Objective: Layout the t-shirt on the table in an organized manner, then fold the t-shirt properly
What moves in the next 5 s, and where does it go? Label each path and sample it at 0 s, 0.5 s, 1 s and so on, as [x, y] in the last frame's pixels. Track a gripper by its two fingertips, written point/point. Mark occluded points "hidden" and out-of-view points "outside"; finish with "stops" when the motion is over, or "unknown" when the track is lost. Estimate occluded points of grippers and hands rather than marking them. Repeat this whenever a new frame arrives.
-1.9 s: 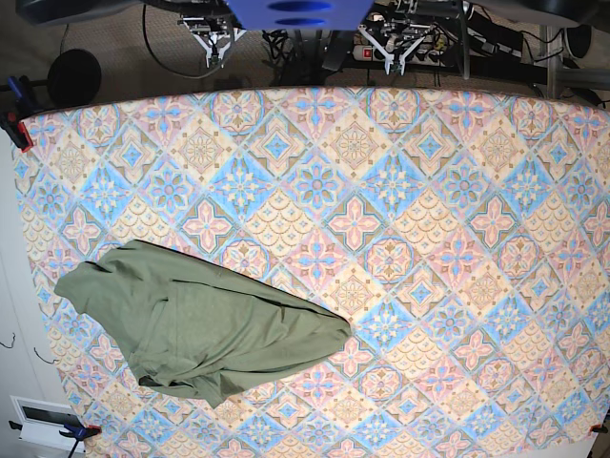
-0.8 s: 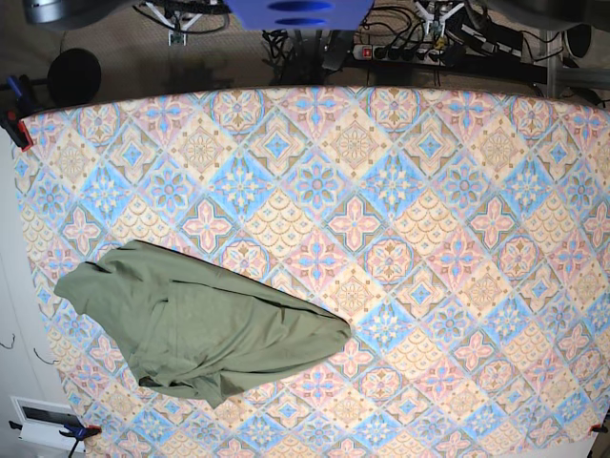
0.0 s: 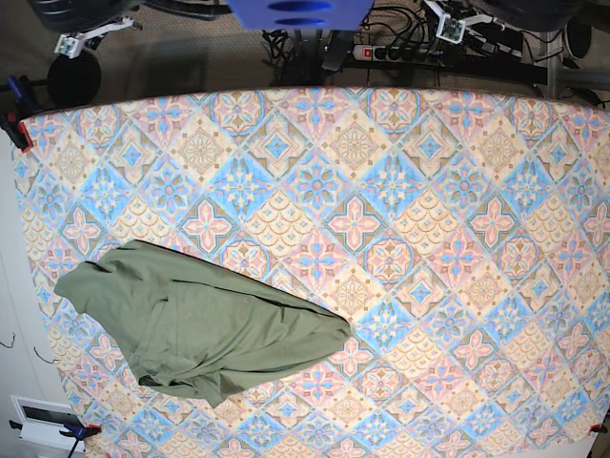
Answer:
robot's left gripper: [438, 46]/[437, 45] [439, 119]/[438, 119] [397, 228]/[387, 225] [335, 308]/[323, 304] [317, 310]/[295, 300] [319, 310]/[301, 301] [304, 288]/[304, 288] [355, 236]/[355, 236] [359, 238]/[353, 235] [354, 239]/[348, 236] [363, 246]/[357, 243]
robot's right gripper: [94, 36]/[94, 36] [53, 99]/[52, 99] [83, 175]/[83, 175] [118, 206]/[118, 206] [126, 203]/[126, 203] [130, 202]/[130, 202] [130, 203]/[130, 203] [149, 223]/[143, 223] [166, 244]/[141, 239] [162, 251]/[153, 248] [188, 211]/[188, 211]

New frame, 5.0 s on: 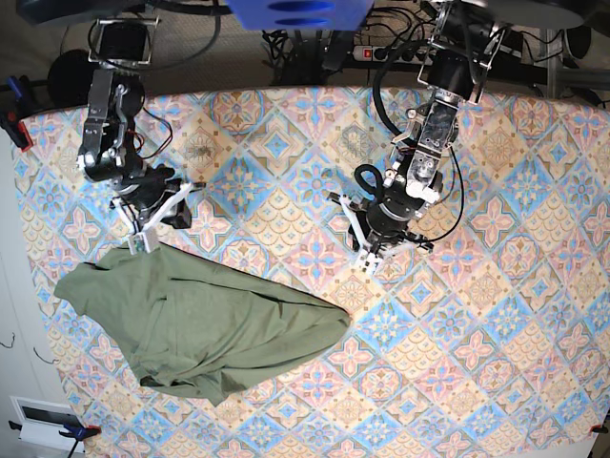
olive green t-shirt: [196, 322] [196, 322] [196, 322] [196, 322] [200, 324] [200, 323] [200, 323] [200, 323] [204, 303] [227, 261] [247, 225]
robot's left gripper: [363, 246]/[357, 243] [369, 239]/[362, 236] [367, 229]/[361, 227] [367, 228]/[361, 226] [367, 228]/[361, 226] [366, 230]/[360, 228] [366, 228]/[360, 226] [367, 229]/[361, 226] [367, 228]/[361, 226] [371, 229]/[365, 227] [360, 252]/[347, 246]
robot's right gripper: [188, 211]/[188, 211] [167, 234]/[155, 232] [157, 258]/[137, 246] [169, 266]/[145, 253] [197, 250]/[194, 249] [191, 208]/[188, 208] [170, 242]/[144, 230] [165, 253]/[149, 245] [162, 215]/[161, 214] [259, 155]/[258, 155] [281, 130]/[262, 150]

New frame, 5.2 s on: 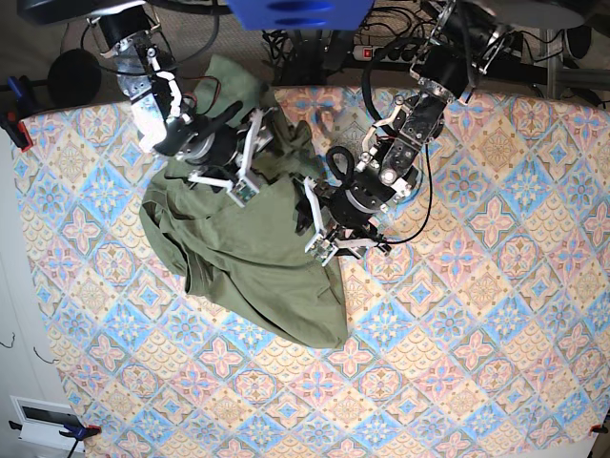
olive green t-shirt: [252, 214] [252, 212] [253, 215] [263, 242] [286, 275] [311, 275] [391, 237] stops
robot's left gripper: [327, 247]/[304, 230] [290, 228]/[274, 204] [236, 228]/[219, 205] [262, 264]/[261, 263] [285, 343]/[283, 342] [440, 267]/[439, 267] [504, 173]/[501, 174] [495, 145]/[487, 149] [494, 139]/[486, 142] [490, 136]/[482, 139] [486, 138]/[478, 141]
robot's right gripper: [266, 150]/[246, 167] [212, 169]/[196, 177] [173, 187]/[156, 192] [175, 187]/[158, 192] [175, 188]/[159, 193] [175, 194]/[158, 198] [216, 200]/[201, 207] [264, 230]/[248, 239] [301, 252]/[287, 260] [339, 281]/[324, 290] [327, 277]/[312, 286]

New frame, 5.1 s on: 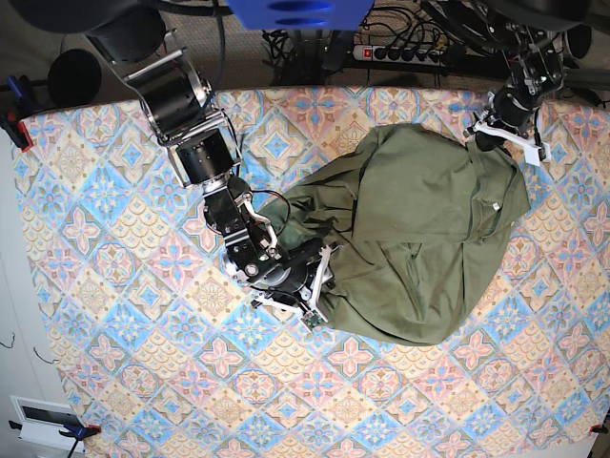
olive green t-shirt: [396, 236] [396, 236] [396, 236] [396, 236] [395, 237] [391, 240] [364, 262] [278, 332] [198, 407] [170, 381] [158, 358]
robot's left gripper: [485, 136]/[477, 140] [485, 134]/[477, 137] [485, 134]/[477, 138] [485, 134]/[477, 138] [485, 134]/[477, 138] [485, 135]/[478, 138] [500, 176]/[491, 179] [503, 294]/[493, 296] [470, 294]/[460, 295] [451, 279]/[441, 280] [375, 292]/[364, 289]
robot's right gripper: [326, 275]/[312, 284] [322, 283]/[308, 293] [308, 294]/[293, 302] [308, 293]/[293, 301] [316, 276]/[301, 282] [314, 328]/[312, 329] [267, 366]/[265, 367] outside outside [87, 397]/[85, 397] [20, 324]/[17, 324]

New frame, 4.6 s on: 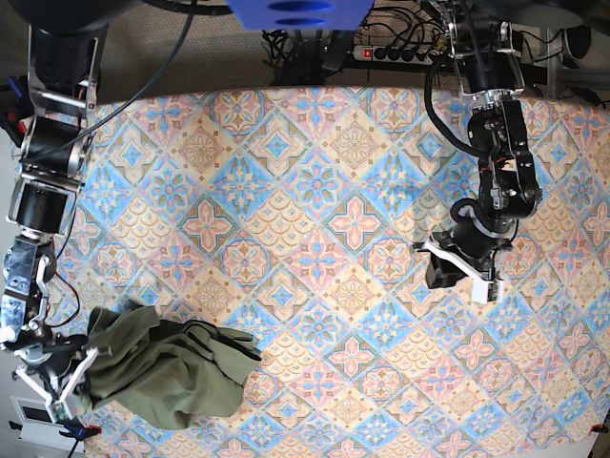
olive green t-shirt: [168, 368] [155, 356] [145, 352] stops
robot's left gripper: [434, 275]/[424, 275] [358, 296]/[347, 292] [326, 294]/[316, 289] [327, 287]/[317, 282] [327, 286]/[318, 281] [334, 278]/[325, 273] [330, 279]/[320, 274] [332, 274]/[322, 269] stops
robot's right gripper: [85, 375]/[84, 375] [42, 322]/[35, 322] [71, 274]/[54, 276] [88, 271]/[73, 264] [108, 279]/[89, 269] [125, 298]/[109, 287] [92, 301]/[92, 301] [88, 282]/[88, 281] [106, 272]/[81, 255] [106, 294]/[78, 275] [128, 328]/[103, 305]

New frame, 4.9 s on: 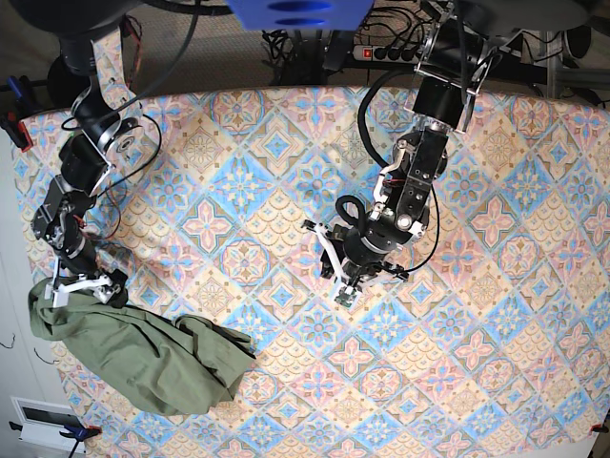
olive green t-shirt: [141, 351] [140, 351] [140, 350] [139, 349] [139, 349] [139, 349] [139, 350] [138, 348] [138, 343] [137, 335] [126, 312]
robot's left gripper: [333, 272]/[323, 267] [331, 270]/[321, 265] [338, 276]/[328, 272] [336, 274]/[326, 270] [342, 273]/[332, 269] [344, 269]/[334, 265] [344, 261]/[334, 257] [343, 257]/[333, 253] [344, 258]/[334, 254] [341, 269]/[331, 265] [322, 298]/[311, 294]
robot's right gripper: [128, 300]/[102, 279] [123, 316]/[98, 293] [113, 292]/[81, 275] [86, 276]/[50, 260] [111, 269]/[84, 247] [117, 289]/[91, 266] [119, 285]/[105, 270] [72, 293]/[72, 293] [53, 288]/[52, 288] [70, 279]/[68, 278] [15, 228]/[14, 227]

